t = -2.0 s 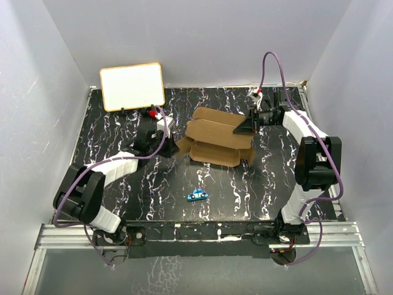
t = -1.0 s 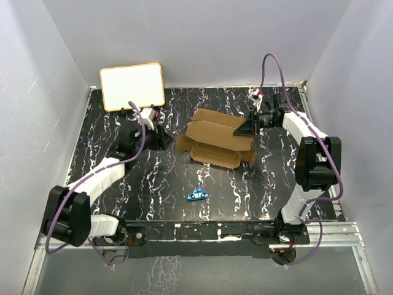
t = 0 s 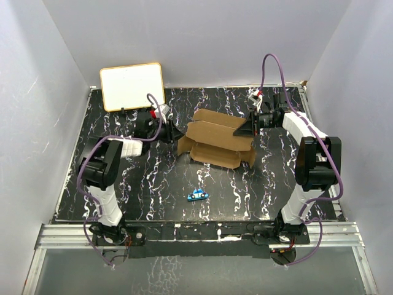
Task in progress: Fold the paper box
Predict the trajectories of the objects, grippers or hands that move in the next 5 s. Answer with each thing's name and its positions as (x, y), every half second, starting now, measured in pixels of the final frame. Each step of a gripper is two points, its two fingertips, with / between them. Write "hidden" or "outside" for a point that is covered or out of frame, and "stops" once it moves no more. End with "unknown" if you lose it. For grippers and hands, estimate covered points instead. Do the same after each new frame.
robot's left gripper: (182, 136)/(186, 136) (187, 149)/(191, 150) (186, 146)/(192, 149) (185, 150)/(191, 156) (188, 148)/(194, 155) (191, 150)/(197, 155) (191, 150)/(197, 154) (191, 150)/(198, 154) (191, 146)/(197, 149) (192, 145)/(196, 147) (192, 144)/(194, 144)
robot's right gripper: (233, 133)/(233, 133) (233, 133)/(233, 133) (233, 133)/(233, 133) (228, 141)/(228, 140) (228, 139)/(228, 139) (228, 140)/(228, 140) (227, 140)/(227, 139) (227, 139)/(227, 139) stops

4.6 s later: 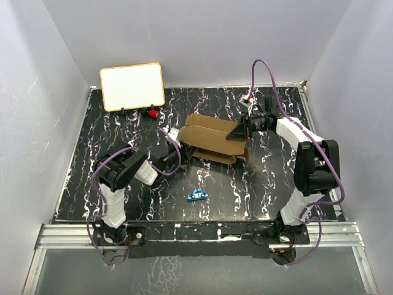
robot's left gripper: (192, 145)/(196, 147) (192, 144)/(194, 144) (188, 146)/(191, 147) (186, 140)/(192, 142) (184, 141)/(192, 143) (189, 143)/(191, 143) (189, 142)/(190, 142) (188, 141)/(189, 141) (182, 144)/(188, 146) (171, 145)/(187, 150) (167, 147)/(181, 151)

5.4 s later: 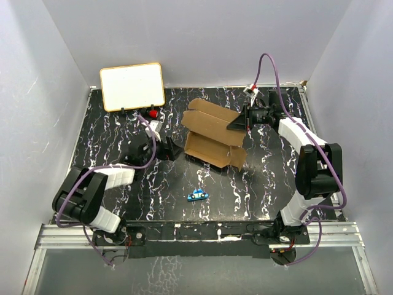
brown cardboard box: (214, 135) (217, 138) (217, 142) (216, 143) (216, 144) (217, 146) (215, 146) (211, 146) (208, 147) (205, 145) (201, 140)
robot's left gripper: (171, 146)/(183, 148) (169, 139)/(181, 140) (164, 132)/(176, 131) (163, 134)/(175, 133) (163, 135)/(175, 133) (164, 137)/(175, 135) (170, 133)/(180, 134) (174, 127)/(182, 131) (181, 131)/(186, 135) (187, 135)/(188, 136) (185, 135)/(185, 136)
robot's right gripper: (227, 127)/(227, 126) (229, 130)/(229, 130) (229, 130)/(230, 130) (229, 132)/(229, 132) (229, 133)/(229, 132) (228, 134)/(229, 134) (227, 129)/(227, 129) (220, 134)/(220, 133) (217, 133)/(217, 133) (216, 133)/(216, 133) (217, 133)/(217, 128)

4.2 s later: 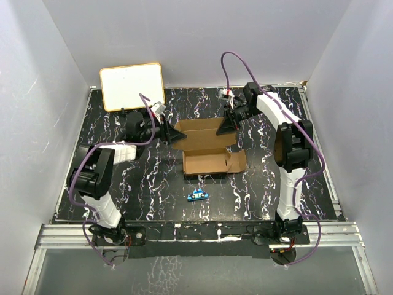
brown cardboard box: (207, 147) (203, 143) (200, 138) (197, 139) stops
robot's left gripper: (184, 133)/(187, 136) (187, 135)/(188, 136) (181, 133)/(182, 134) (179, 136)/(180, 136) stops
robot's right gripper: (216, 133)/(216, 133) (216, 133)/(216, 132) (230, 124)/(231, 117) (231, 143)/(231, 143) (226, 142)/(227, 142) (225, 148)/(226, 148) (221, 152)/(221, 151) (220, 148)/(220, 147) (220, 151)/(221, 151) (228, 145)/(230, 141) (224, 159)/(225, 148)

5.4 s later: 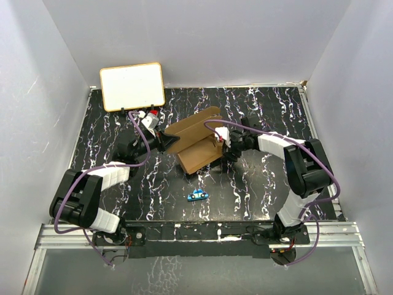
robot's right gripper: (221, 159)/(221, 151) (217, 160)/(217, 154) (217, 156)/(217, 156) (220, 160)/(220, 153) (228, 145)/(228, 144) (220, 142)/(220, 142) (223, 143)/(223, 143) (216, 144)/(216, 144) (213, 143)/(213, 143) (232, 137)/(235, 132) (233, 143)/(238, 138)

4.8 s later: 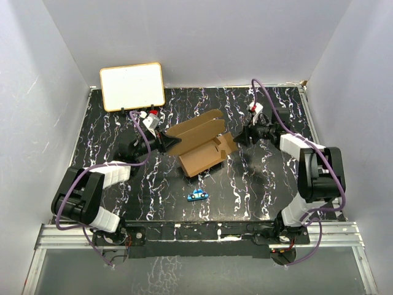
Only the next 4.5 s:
brown cardboard box: (200, 143) (200, 143) (199, 138) (199, 132) (200, 132) (201, 135) (199, 138) (198, 140) stops
robot's left gripper: (181, 139)/(182, 139) (181, 138)/(182, 139) (181, 137)/(182, 137) (182, 126)/(182, 127) (185, 129)/(186, 129) (185, 129)/(186, 130) (183, 130)/(184, 131) (182, 137)/(183, 138) stops
robot's right gripper: (233, 139)/(238, 134) (231, 142)/(233, 140) (232, 139)/(233, 139) (231, 134)/(231, 133) (228, 137)/(228, 137) (227, 140)/(227, 139) (222, 140)/(222, 139) (222, 144)/(223, 143) (224, 147)/(225, 146) (228, 144)/(231, 141)

